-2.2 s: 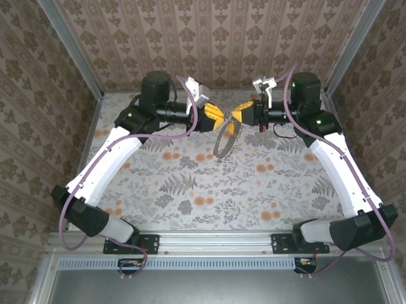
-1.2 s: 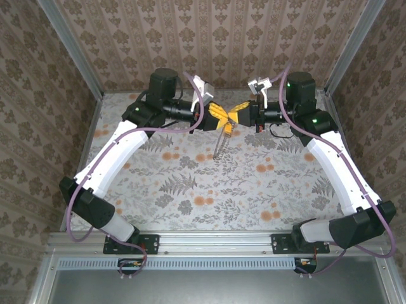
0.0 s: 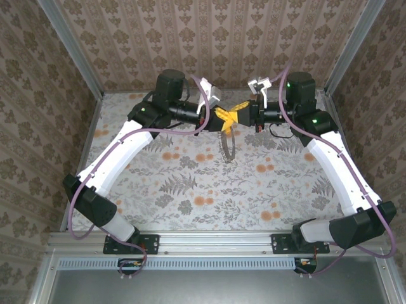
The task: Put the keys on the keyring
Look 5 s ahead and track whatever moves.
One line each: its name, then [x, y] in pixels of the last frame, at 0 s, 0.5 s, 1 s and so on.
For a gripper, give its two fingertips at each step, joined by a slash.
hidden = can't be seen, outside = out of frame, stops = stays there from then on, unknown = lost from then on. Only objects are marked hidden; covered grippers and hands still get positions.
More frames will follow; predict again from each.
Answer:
large metal keyring plate: [227, 141] [228, 139] [228, 136] [229, 137] [227, 139] [226, 139] [227, 137] [229, 136] [229, 129] [229, 124] [230, 122]
key with yellow tag: [228, 127] [230, 125] [230, 124] [230, 125] [230, 125] [230, 125] [230, 124] [231, 122] [232, 116] [233, 109] [234, 104]
robot's left gripper: [233, 123]/[233, 123] [225, 115]/[226, 123] [222, 111]/[223, 120] [225, 109]/[226, 118] [228, 111]/[228, 118] [230, 115]/[230, 118] [230, 116]/[230, 117] [230, 115]/[230, 115] [232, 109]/[232, 109] [231, 100]/[231, 100] [232, 95]/[232, 95]
robot's right gripper: [229, 114]/[229, 114] [230, 113]/[231, 112] [231, 113]/[231, 112] [231, 113]/[231, 113] [230, 113]/[231, 113] [230, 113]/[231, 113] [231, 113]/[231, 112] [231, 112]/[231, 111] [251, 109]/[255, 103] [245, 116]/[249, 111] [236, 113]/[239, 109]

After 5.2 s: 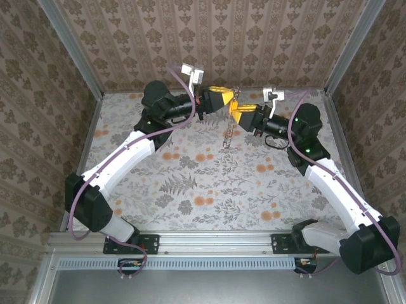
large metal keyring plate: [230, 122] [230, 118] [218, 113] [228, 117] [227, 118] [228, 118] [227, 117] [229, 118] [230, 118] [232, 120] [235, 131]
key with yellow tag: [234, 103] [234, 101] [230, 99] [235, 103] [233, 104] [233, 103] [232, 103] [233, 103] [233, 103] [237, 105] [235, 117]
robot's left gripper: [232, 94]/[232, 94] [233, 93]/[233, 93] [232, 90]/[232, 90] [233, 94]/[233, 94] [233, 94]/[233, 94] [232, 94]/[233, 94] [232, 93]/[232, 93] [233, 93]/[233, 93] [232, 93]/[232, 93] [215, 89]/[218, 96] [217, 101]/[217, 107]
robot's right gripper: [233, 112]/[235, 110] [229, 111]/[229, 110] [224, 110]/[225, 109] [247, 109]/[250, 105] [241, 92]/[243, 92] [237, 91]/[239, 91] [236, 91]/[238, 91] [235, 94]/[237, 93] [235, 91]/[235, 91] [240, 93]/[241, 93] [236, 109]/[236, 109]

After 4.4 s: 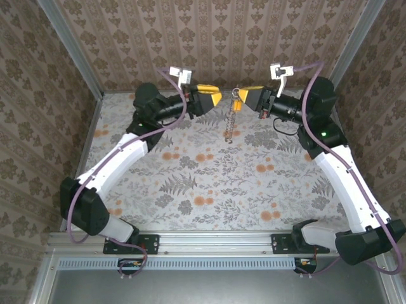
large metal keyring plate: [232, 118] [235, 130] [234, 134] [231, 135] [229, 137] [224, 137] [231, 139] [232, 141] [230, 141] [224, 140] [222, 137]
key with yellow tag: [237, 103] [235, 116] [233, 123] [232, 124] [231, 125] [230, 125] [231, 126] [233, 129] [231, 129] stops
robot's left gripper: [219, 91]/[221, 96] [215, 97]/[216, 103] [221, 107]/[220, 111] [228, 111]/[227, 115] [230, 113]/[230, 117] [230, 115]/[229, 118] [230, 116]/[230, 116] [232, 119]/[232, 119] stops
robot's right gripper: [240, 92]/[240, 92] [237, 106]/[237, 106] [235, 112]/[235, 112] [232, 114]/[232, 114] [231, 114]/[231, 114] [231, 114]/[231, 114] [231, 115]/[232, 114] [248, 117]/[252, 112] [240, 133]/[244, 127] [229, 137]/[232, 129] [227, 132]/[227, 131]

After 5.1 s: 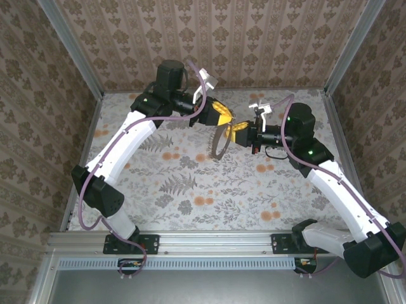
large metal keyring plate: [221, 136] [229, 141] [228, 143] [228, 143] [229, 144] [225, 143] [221, 141] [214, 136] [200, 128] [200, 146] [202, 155]
key with yellow tag: [229, 129] [237, 130] [237, 130] [237, 129] [237, 129] [232, 127] [225, 125] [218, 124] [208, 131] [207, 162] [200, 181]
robot's left gripper: [231, 119]/[231, 119] [230, 120]/[230, 120] [229, 122]/[229, 122] [230, 124]/[230, 124] [231, 126]/[231, 126] [230, 126]/[230, 126] [220, 121]/[221, 130] [187, 108]/[194, 116] [178, 109]/[187, 115] [178, 111]/[187, 116] [175, 112]/[190, 118]
robot's right gripper: [227, 132]/[227, 132] [235, 133]/[235, 132] [236, 131]/[237, 131] [235, 129]/[236, 129] [236, 128]/[236, 128] [234, 128]/[234, 127] [228, 123]/[228, 122] [214, 118]/[215, 118] [205, 127]/[205, 127] [206, 160]/[207, 160] [206, 164]/[218, 162]

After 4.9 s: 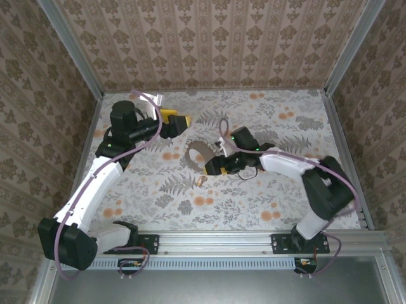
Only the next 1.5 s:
robot's left gripper: [177, 113]/[189, 118] [137, 124]/[161, 126] [115, 156]/[138, 153] [119, 146]/[141, 144]
robot's right gripper: [204, 172]/[215, 172] [254, 123]/[275, 125] [281, 141]/[304, 145] [274, 142]/[296, 143]

